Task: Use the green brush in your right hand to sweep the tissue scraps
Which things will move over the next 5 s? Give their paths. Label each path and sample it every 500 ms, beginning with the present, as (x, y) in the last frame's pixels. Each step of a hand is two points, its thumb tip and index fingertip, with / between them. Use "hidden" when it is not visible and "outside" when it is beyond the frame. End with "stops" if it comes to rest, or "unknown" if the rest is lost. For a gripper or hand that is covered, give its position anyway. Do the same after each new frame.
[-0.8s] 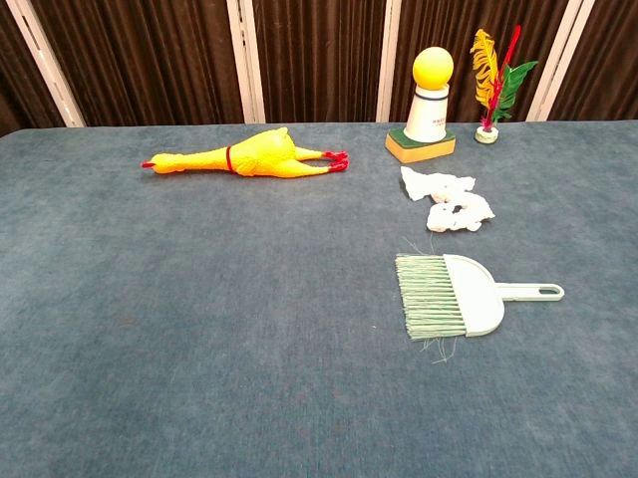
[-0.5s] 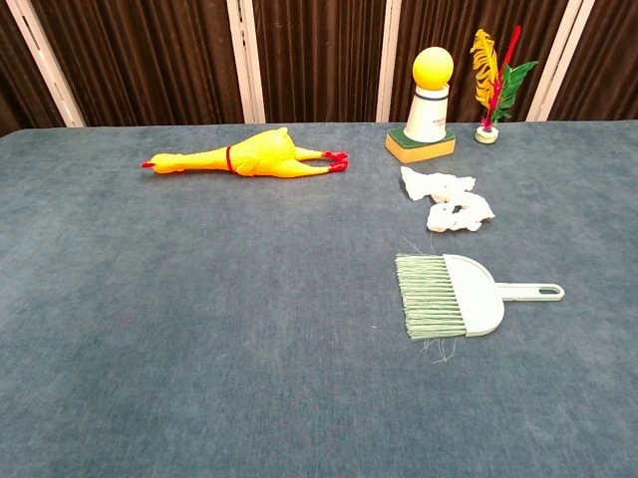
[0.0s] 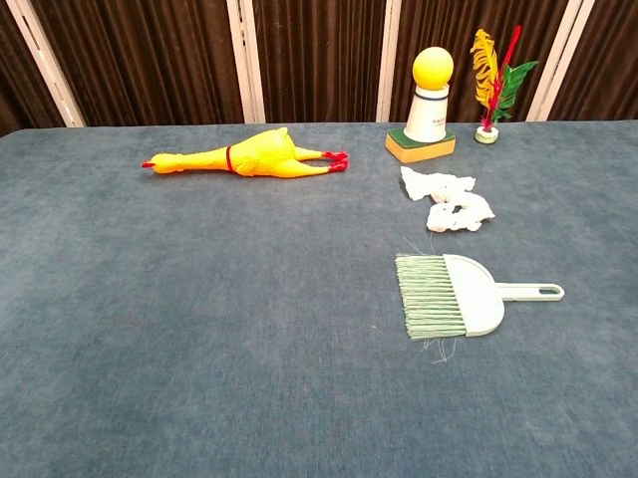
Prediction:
green brush: (462, 296) (462, 296) (462, 296) (462, 296) (462, 296) (461, 294) (457, 281) (420, 237) (409, 210) (474, 174) (532, 139)
long white tissue scrap: (434, 183) (434, 183) (434, 183) (434, 183) (434, 183) (434, 183) (434, 183) (434, 183) (434, 183) (444, 178) (450, 178)
crumpled white tissue scrap: (472, 208) (472, 208) (472, 208) (472, 208) (472, 208) (472, 208) (472, 208) (472, 208) (472, 208) (478, 208) (488, 203)
right robot hand: outside outside (576, 291)/(555, 250) (530, 304)/(519, 271) (530, 307)/(523, 278) (530, 306)/(526, 280) (528, 275)/(527, 255) (489, 222)/(487, 203) (469, 194)/(469, 176) (534, 155)/(530, 137) (599, 113)/(593, 93)

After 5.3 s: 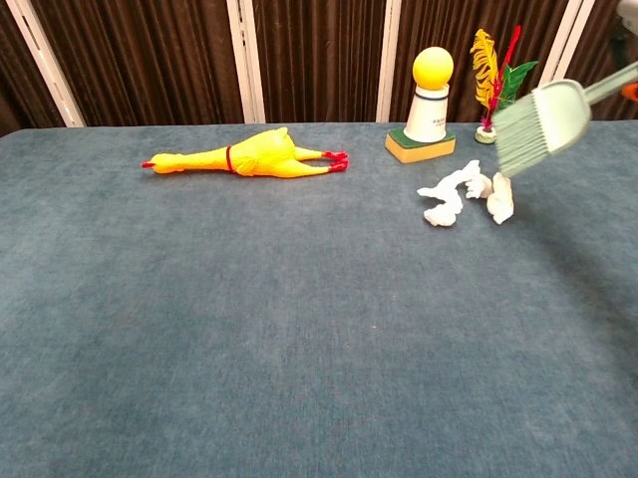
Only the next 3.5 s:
green brush: (553, 122) (427, 183) (448, 201) (522, 152) (575, 88) (547, 140) (518, 267) (515, 302)
crumpled white tissue scrap: (445, 209) (445, 209) hidden (465, 198) (480, 184) stops
right robot hand: (624, 91)/(620, 69) (492, 146)/(485, 126) (510, 165)/(503, 147) (568, 143)/(558, 125) outside (633, 115)/(625, 92) (597, 239)/(585, 217) (596, 275)/(555, 232)

